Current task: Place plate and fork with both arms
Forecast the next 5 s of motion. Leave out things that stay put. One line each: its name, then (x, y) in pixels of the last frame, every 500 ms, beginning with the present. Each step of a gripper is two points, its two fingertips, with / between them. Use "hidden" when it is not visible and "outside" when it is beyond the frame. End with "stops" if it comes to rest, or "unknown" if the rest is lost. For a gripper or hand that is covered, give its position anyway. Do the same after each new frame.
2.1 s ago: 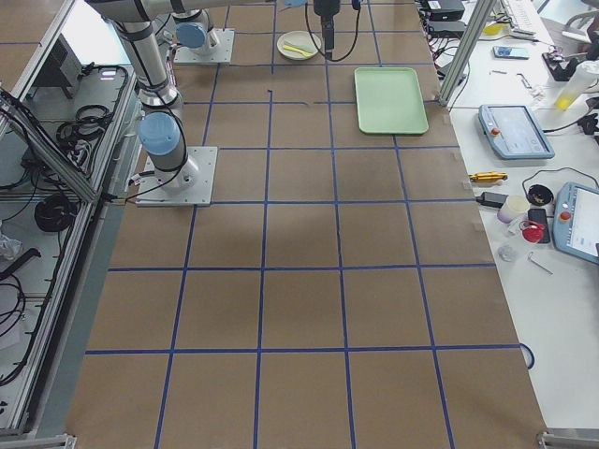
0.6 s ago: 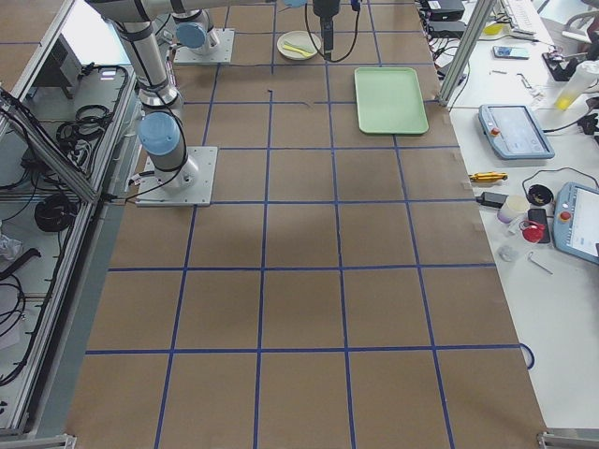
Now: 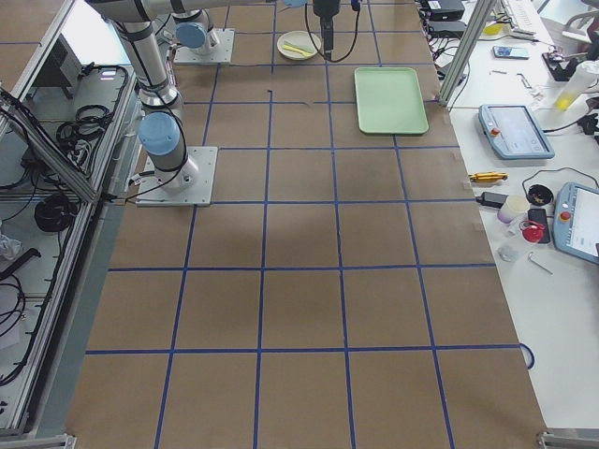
white round plate: (299, 45) (299, 45) (299, 45) (299, 45) (299, 45) (299, 45) (306, 44) (317, 42) (338, 51) (367, 67) (396, 83)
yellow plastic fork: (297, 50) (297, 50) (297, 50) (297, 50) (297, 50) (297, 50) (305, 48) (316, 47) (337, 56) (366, 73) (396, 90)
pale green spoon: (298, 46) (298, 46) (298, 46) (298, 46) (298, 46) (298, 46) (306, 45) (316, 43) (337, 52) (365, 68) (393, 85)
right gripper: outside outside (305, 26)/(308, 21) (303, 29)/(306, 24) (301, 32)/(303, 28) (299, 36)/(301, 33) (305, 35)/(307, 32) (314, 33)/(316, 30) (331, 41)/(333, 39) (355, 57)/(358, 56) (380, 72)/(382, 73)

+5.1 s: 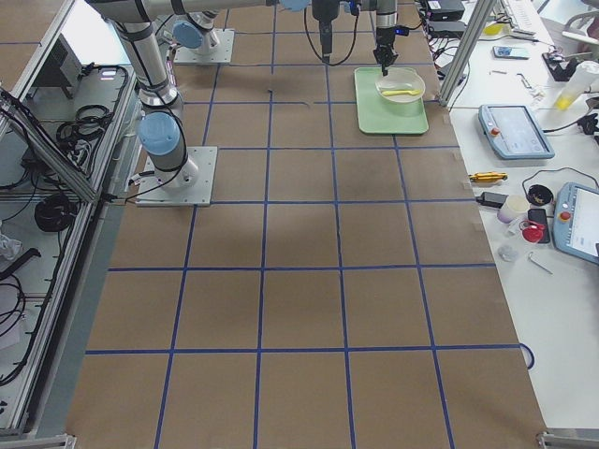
left gripper: (326, 63)/(326, 59) (326, 63)/(326, 59) (326, 63)/(326, 59) (326, 63)/(326, 59) (326, 63)/(326, 59) (326, 63)/(326, 59) (328, 63)/(328, 59) (329, 63)/(329, 60) (332, 64)/(332, 60) (357, 80)/(357, 75) (383, 97)/(383, 91)

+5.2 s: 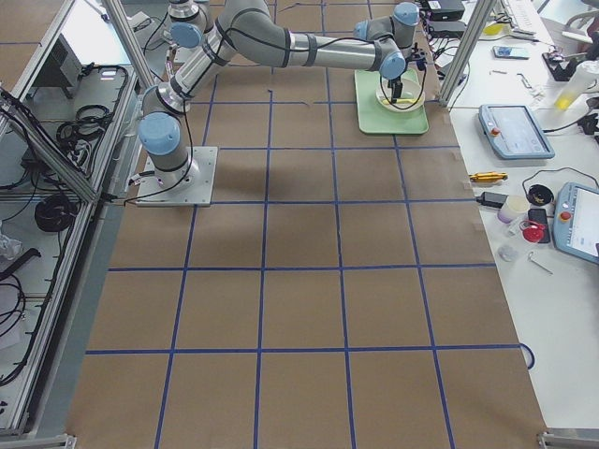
yellow plastic fork: (401, 101) (401, 101) (401, 101) (401, 101) (401, 101) (400, 105) (400, 109) (399, 114) (396, 120) stops
left gripper: (394, 104)/(394, 97) (394, 104)/(394, 98) (395, 104)/(395, 98) (395, 104)/(395, 99) (395, 103)/(395, 100) (394, 107)/(394, 104) (394, 111)/(394, 108) (393, 116)/(393, 113) (392, 122)/(392, 117) (383, 119)/(383, 114) (364, 105)/(364, 100)

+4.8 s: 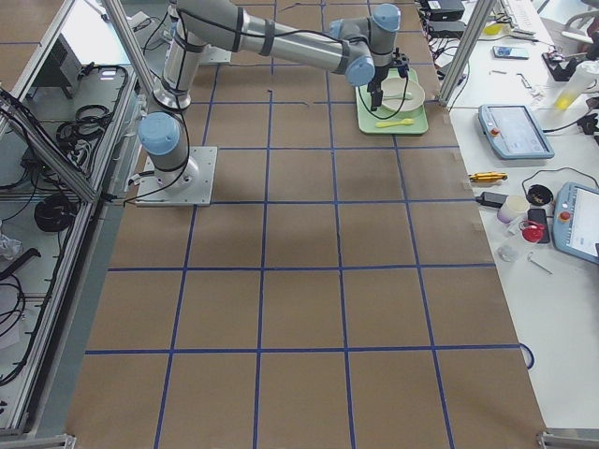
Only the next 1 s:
left gripper: (373, 111)/(373, 106) (348, 95)/(348, 90) (325, 80)/(325, 75)

